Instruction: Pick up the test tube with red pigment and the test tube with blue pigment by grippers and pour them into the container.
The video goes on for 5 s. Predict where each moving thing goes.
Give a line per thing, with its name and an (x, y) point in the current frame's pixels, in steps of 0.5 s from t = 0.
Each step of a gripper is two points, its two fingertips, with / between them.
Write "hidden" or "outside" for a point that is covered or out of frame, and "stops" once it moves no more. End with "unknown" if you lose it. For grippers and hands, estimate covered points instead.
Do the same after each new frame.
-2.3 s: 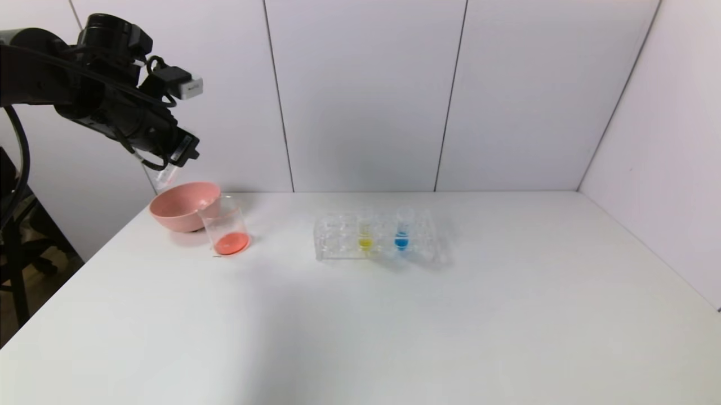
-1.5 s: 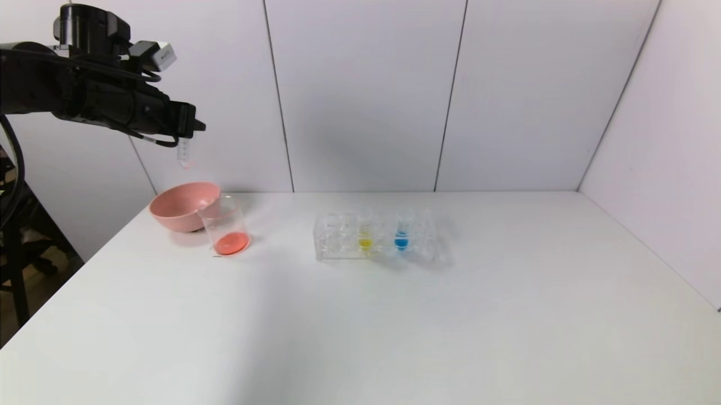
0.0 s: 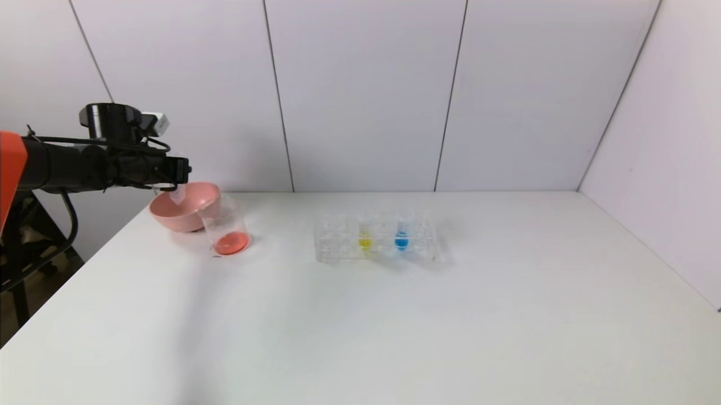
clear test tube with red pigment residue: (173, 179) (199, 201) (197, 206) (196, 207) (196, 207) hidden hidden (196, 207) (196, 207) (196, 207) hidden
robot's left gripper: (177, 169)/(188, 169) (165, 169)/(195, 171) (154, 155)/(199, 157) (148, 136)/(199, 139) (166, 140)/(220, 139) (203, 169)/(257, 177) (257, 190)/(311, 209) (324, 222)/(382, 241) (365, 234)/(420, 252) (386, 229)/(438, 243) (387, 221)/(436, 231)

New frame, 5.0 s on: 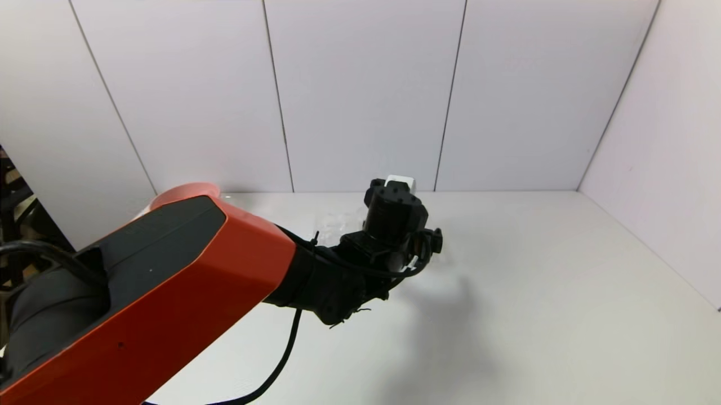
robot's left gripper: (387, 221)/(436, 231) (389, 221)/(437, 230) (391, 221)/(438, 230) (393, 222)/(437, 230) (407, 224)/(420, 227) (408, 225)/(420, 227) (408, 224)/(420, 226) (407, 211)/(419, 213) (405, 191)/(418, 194) (402, 173)/(416, 176) (389, 152)/(403, 155)

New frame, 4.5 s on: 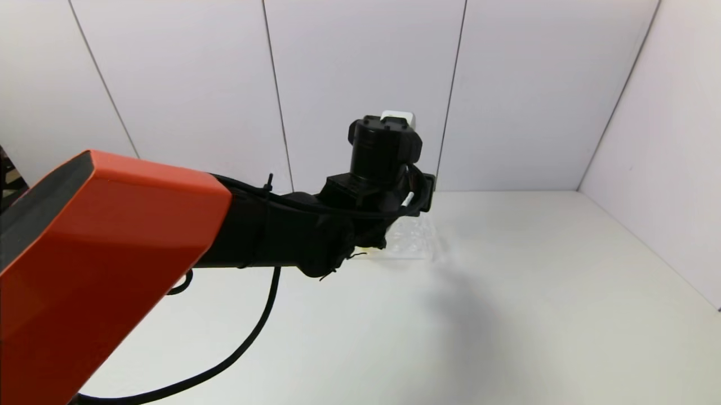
test tube with blue pigment: hidden hidden hidden (291, 120) (251, 120) (211, 124) (172, 131) (163, 141) (164, 147) (163, 157) (152, 163)
robot's left gripper: (402, 172)/(416, 175) (387, 151)/(401, 153) (347, 118)/(363, 120) (291, 113)/(306, 114) (250, 113)/(265, 113) (202, 113)/(217, 113) (166, 122)/(180, 121) (159, 131)/(172, 130) (161, 138)/(174, 139) (166, 146)/(177, 150) (160, 153)/(170, 159)

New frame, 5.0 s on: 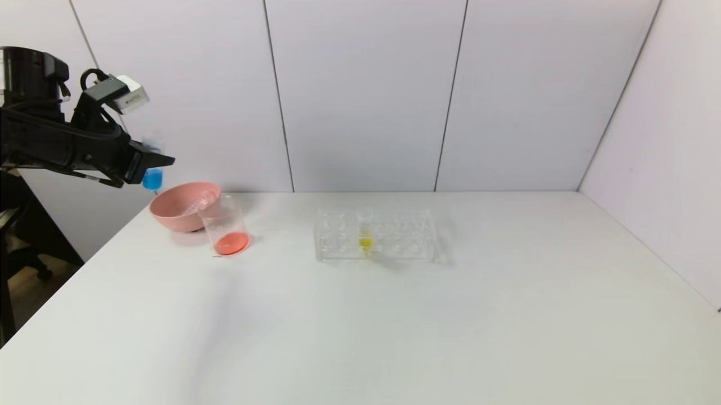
test tube with blue pigment: (152, 163) (150, 166) (152, 170) (159, 177) (167, 184) (167, 188) (162, 192) (159, 196) stops
robot's left gripper: (160, 153)/(170, 159) (156, 156)/(165, 163) (160, 160)/(168, 168) (167, 167)/(172, 176) (178, 176)/(182, 186) (178, 182)/(181, 192) (176, 185)/(178, 195) (167, 189)/(170, 199) (169, 193)/(172, 203) stops

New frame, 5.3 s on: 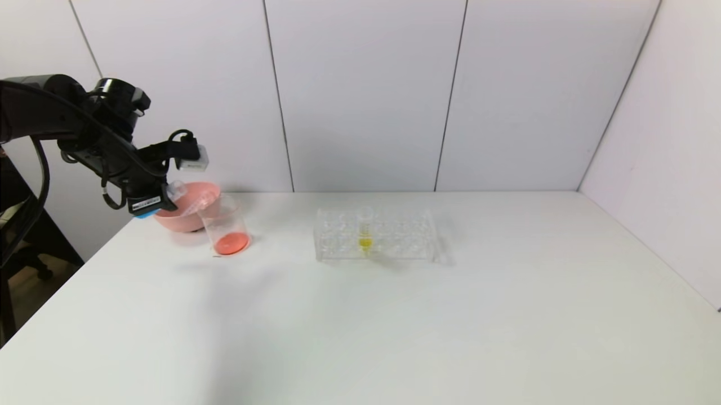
test tube with blue pigment: (159, 201) (157, 201) (159, 200) (165, 201) (168, 201) (169, 200) (169, 199) (171, 199) (173, 199) stops

